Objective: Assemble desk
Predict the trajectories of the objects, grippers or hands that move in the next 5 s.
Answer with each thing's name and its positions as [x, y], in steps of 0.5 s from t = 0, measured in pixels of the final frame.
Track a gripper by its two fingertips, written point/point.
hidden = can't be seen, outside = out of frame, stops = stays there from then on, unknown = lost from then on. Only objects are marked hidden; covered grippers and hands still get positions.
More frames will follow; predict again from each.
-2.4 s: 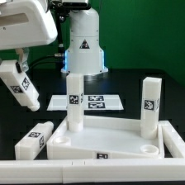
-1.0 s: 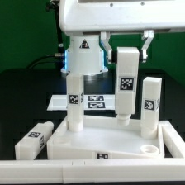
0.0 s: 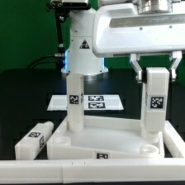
white desk leg: [156, 103] [154, 114] [154, 115] [151, 115] [154, 117] [159, 120] [162, 120] [162, 120] [162, 120] [162, 120] [164, 120]
white desk top: [106, 138] [106, 138] [106, 138] [106, 138] [108, 138] [111, 139] [113, 140] [113, 140] [114, 140] [114, 140] [115, 141]
white desk leg: [75, 101] [75, 101] [75, 101] [76, 101] [75, 101] [74, 102] [73, 103] [73, 104] [73, 104] stops
gripper: [148, 81]/[165, 81] [146, 91]/[164, 91] [147, 92]/[164, 92] [146, 93]/[164, 92] [144, 93]/[161, 93] [151, 99]/[168, 98] [155, 99]/[172, 99] [139, 97]/[173, 97] [143, 101]/[182, 101] [154, 101]/[172, 102] [158, 101]/[174, 104]

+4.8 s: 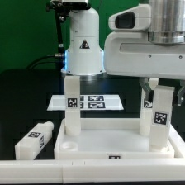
white desk leg: [161, 119] [166, 121] [167, 122] stops
white desk top: [114, 140] [117, 143] stops
gripper: [155, 101]/[172, 103] [163, 102]/[174, 106] [155, 102]/[178, 107] [148, 104]/outside [154, 103]/outside [161, 102]/[179, 103] [164, 101]/[174, 105] [154, 101]/outside [149, 103]/outside [158, 103]/[182, 101] [161, 101]/[178, 103]

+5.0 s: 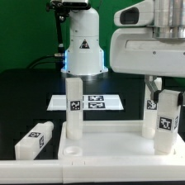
gripper: [161, 101]/[178, 103] [161, 101]/[173, 104] [168, 100]/[170, 104] [158, 100]/outside [148, 103]/outside [158, 105]/[183, 107] [157, 104]/[169, 107] [160, 103]/[163, 107] [162, 101]/[169, 108] [155, 103]/[182, 110] [152, 105]/[183, 109]

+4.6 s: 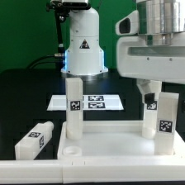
white desk leg: [166, 125] [166, 124] [166, 125] [162, 125] [160, 125] stops
white desk top: [117, 143] [117, 143] [117, 143] [113, 139] [112, 139] stops
white desk leg: [74, 107] [74, 107] [74, 107] [75, 101] [75, 102] [74, 103] stops
gripper: [153, 103]/[183, 110] [156, 106]/[180, 108] [160, 105]/[170, 109] [163, 104]/[163, 109] [159, 92]/[162, 100] [145, 77]/[150, 81] [109, 80]/[127, 81] [98, 83]/[126, 83] [51, 96]/[83, 97] [27, 108]/[59, 110] [18, 123]/[47, 127]

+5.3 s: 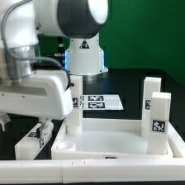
white desk leg: [34, 141] [28, 140] [25, 125] [22, 111] [22, 103] [26, 104] [31, 105] [34, 106] stops
gripper: [12, 132]/[39, 137] [16, 136]/[42, 142] [17, 133]/[28, 135] [15, 101]/[25, 101] [20, 100]/[29, 101] [27, 101]/[36, 102] [29, 103]/[37, 105] [22, 101]/[41, 103] [13, 97]/[33, 97] [20, 98]/[38, 100] [17, 103]/[33, 107]

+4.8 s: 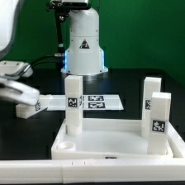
white desk leg: [34, 106] [34, 106] [30, 98] [24, 85] [17, 77] [17, 83] [39, 91] [62, 98] [66, 105] [66, 112] [63, 114]
gripper: [17, 99]/[34, 102] [19, 104]/[35, 109] [23, 105]/[30, 107] [15, 86]/[23, 86] [3, 69]/[14, 68] [6, 68]/[18, 68] [40, 61]/[55, 60] [57, 78]/[73, 79] [60, 87]/[76, 87] [61, 94]/[76, 95] [58, 98]/[76, 100]

